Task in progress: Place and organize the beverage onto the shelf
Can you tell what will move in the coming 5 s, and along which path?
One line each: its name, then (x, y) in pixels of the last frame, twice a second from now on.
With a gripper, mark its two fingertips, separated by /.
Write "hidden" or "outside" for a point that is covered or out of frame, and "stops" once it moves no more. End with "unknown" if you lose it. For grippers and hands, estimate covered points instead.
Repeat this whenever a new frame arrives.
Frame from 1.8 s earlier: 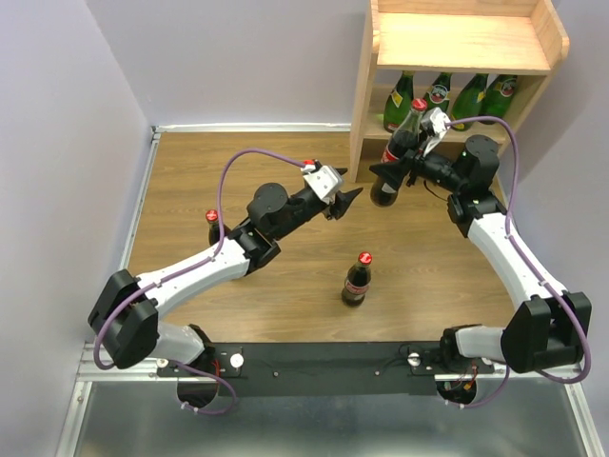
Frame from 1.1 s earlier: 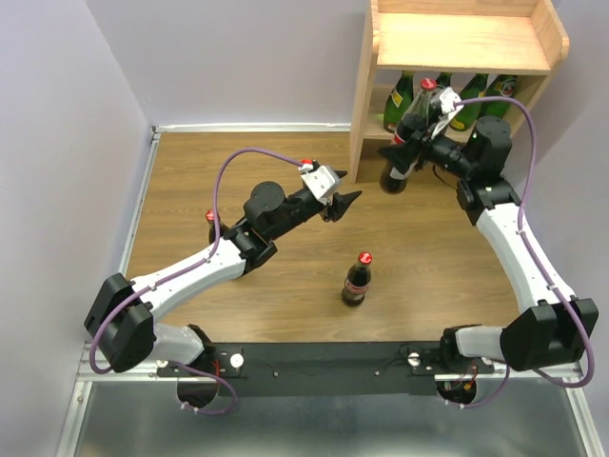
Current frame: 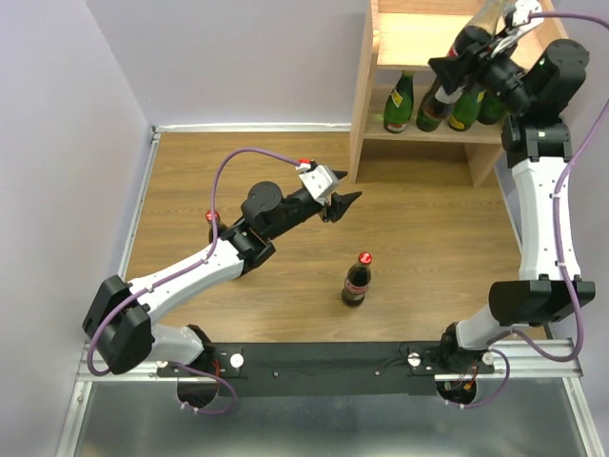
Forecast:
cola bottle with red cap: (457, 64) (490, 38) (502, 31) (511, 33) (498, 41) (473, 105) (432, 168) (411, 195) (405, 200) stops
robot's left gripper: (349, 174)/(362, 192) (349, 174)/(362, 193) (348, 178)/(361, 196) (348, 178)/(360, 196) (346, 157)/(361, 179) (340, 121)/(358, 150) (388, 108)/(402, 135) (407, 145)/(416, 166) (413, 161)/(419, 177) (419, 165)/(421, 169) (408, 168)/(412, 175)
robot's right gripper: (432, 58)/(457, 44) (473, 13)/(503, 2) (487, 4)/outside (496, 2)/outside (477, 19)/(503, 9) (443, 106)/(458, 89) (404, 174)/(414, 159) (386, 204)/(395, 187) (382, 208)/(390, 190) (382, 206)/(390, 188) (377, 211)/(385, 193)

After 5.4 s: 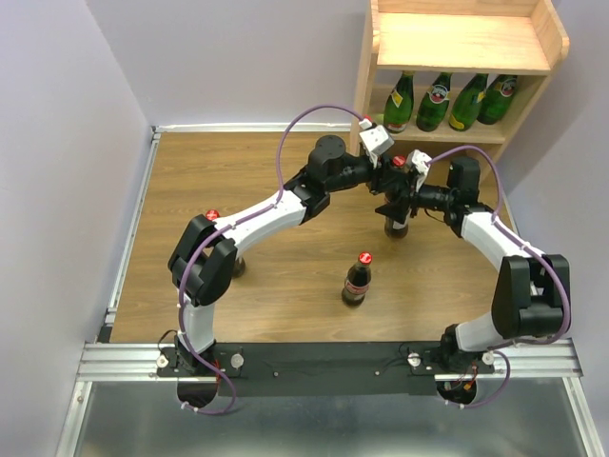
cola bottle with red cap: (397, 200) (394, 199) (390, 204) (387, 210) (387, 212) (386, 213) (386, 213) (386, 213) (385, 212) stops
robot's left gripper: (404, 168)/(409, 175) (401, 167)/(406, 174) (402, 177)/(406, 186) (402, 181)/(406, 190) (401, 184)/(405, 193) (401, 185)/(405, 194) (398, 188)/(402, 199) (397, 185)/(403, 201) (397, 185)/(403, 203) (397, 184)/(403, 201) (393, 174)/(400, 191)
robot's right gripper: (375, 209)/(382, 190) (372, 206)/(379, 188) (369, 215)/(378, 196) (371, 219)/(381, 196) (382, 224)/(393, 197) (392, 236)/(400, 206) (391, 240)/(397, 209) (391, 238)/(397, 207) (389, 240)/(394, 212) (387, 237)/(392, 209) (381, 233)/(384, 205)

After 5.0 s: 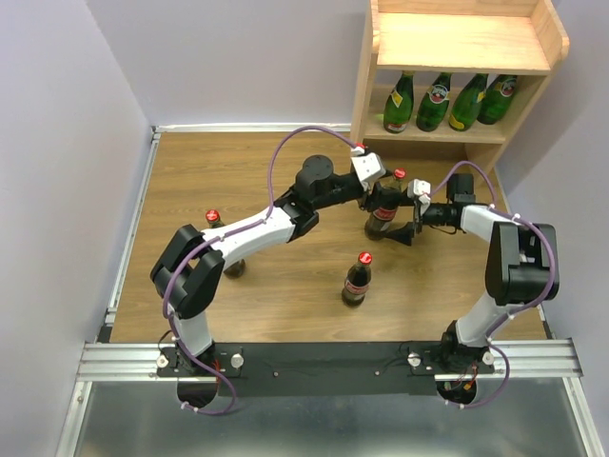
cola bottle with red cap: (383, 208) (382, 207) (382, 207) (382, 207) (382, 207) (382, 207) (383, 204) (381, 188) (378, 177) (372, 168) (369, 166)
robot's left gripper: (393, 175)/(401, 192) (384, 165)/(393, 182) (367, 176)/(377, 195) (349, 186)/(362, 207) (345, 190)/(358, 212) (349, 184)/(363, 206) (356, 184)/(369, 207) (368, 178)/(381, 203) (366, 171)/(380, 194) (368, 167)/(383, 189) (369, 168)/(382, 187)
robot's right gripper: (381, 234)/(384, 205) (380, 226)/(382, 199) (384, 222)/(390, 195) (394, 214)/(406, 189) (392, 188)/(407, 169) (380, 182)/(391, 166) (377, 174)/(382, 168) (374, 153)/(380, 146) (371, 138)/(378, 131) (364, 128)/(370, 121) (363, 128)/(370, 121)

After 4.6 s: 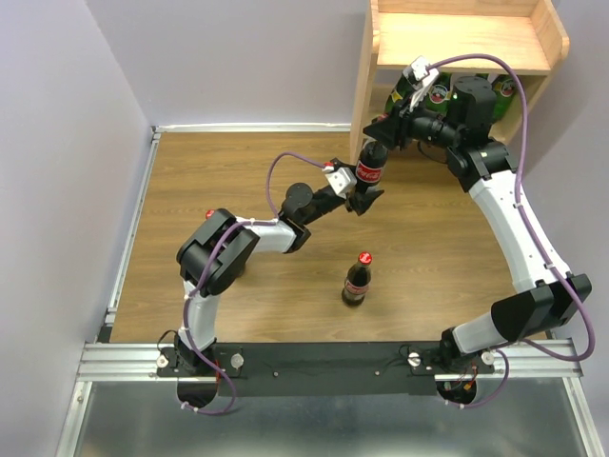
cola bottle with red cap: (370, 167) (369, 166) (367, 167) (365, 169) (363, 173) (360, 173) (356, 148) (362, 92) (375, 56) (390, 50) (393, 34)
robot's left gripper: (369, 168)/(383, 190) (369, 168)/(382, 187) (365, 173)/(378, 191) (364, 173)/(377, 192) (362, 178)/(374, 195) (355, 181)/(368, 198) (354, 156)/(368, 174) (363, 92)/(381, 113) (382, 61)/(402, 81) (391, 64)/(411, 82) (395, 31)/(418, 49)
robot's right gripper: (363, 128)/(370, 121) (363, 127)/(370, 120) (360, 133)/(366, 126) (357, 133)/(369, 118) (354, 136)/(373, 111) (364, 116)/(389, 92) (416, 91)/(456, 75) (430, 143)/(466, 138) (414, 172)/(446, 166) (406, 181)/(436, 172) (404, 184)/(432, 176)

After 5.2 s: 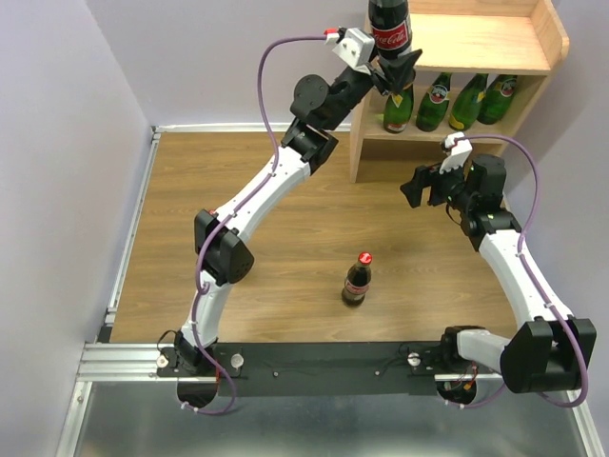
cola bottle with red cap: (391, 26) (392, 40) (395, 58) (399, 61) (404, 66) (411, 73) (411, 78) (410, 86) (405, 95) (399, 108) (393, 122)
robot's left gripper: (394, 29)/(417, 46) (393, 44)/(416, 60) (395, 68)/(415, 84) (403, 68)/(422, 87) (408, 73)/(426, 93) (414, 84)/(429, 106) (415, 90)/(429, 111) (417, 100)/(429, 118) (411, 110)/(421, 128) (406, 117)/(416, 135) (399, 134)/(410, 152)
robot's right gripper: (402, 186)/(430, 177) (403, 189)/(431, 171) (423, 118)/(458, 89) (408, 82)/(432, 62) (391, 86)/(412, 65) (381, 86)/(400, 67) (381, 90)/(399, 72) (382, 97)/(401, 81) (377, 105)/(396, 90) (374, 112)/(392, 98) (368, 129)/(384, 118)

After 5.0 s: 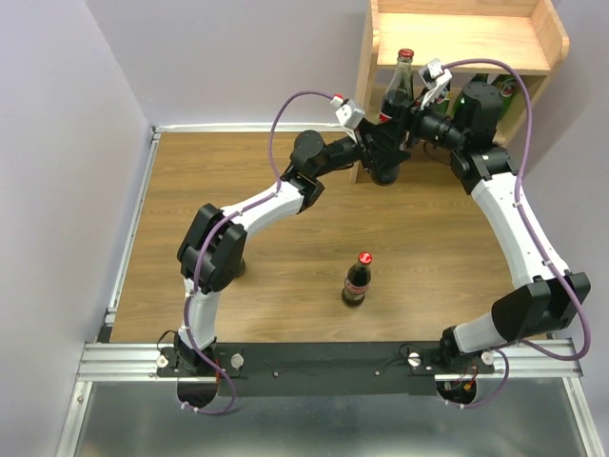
cola bottle with red cap: (393, 122) (391, 125) (390, 127) (389, 130) (393, 126) (398, 120) (417, 87) (436, 52) (449, 38) (464, 29) (481, 25)
robot's left gripper: (399, 134)/(410, 152) (398, 135)/(408, 154) (396, 138)/(407, 161) (391, 140)/(403, 164) (385, 140)/(398, 165) (374, 136)/(388, 161) (359, 127)/(374, 155) (346, 137)/(362, 166) (341, 143)/(357, 173) (340, 148)/(356, 177) (339, 150)/(355, 178)
robot's right gripper: (368, 129)/(384, 118) (368, 130)/(384, 119) (366, 131)/(382, 121) (366, 135)/(381, 124) (366, 134)/(382, 124) (373, 126)/(390, 116) (388, 92)/(408, 81) (410, 49)/(434, 38) (430, 23)/(456, 15) (447, 9)/(475, 1) (469, 2)/outside

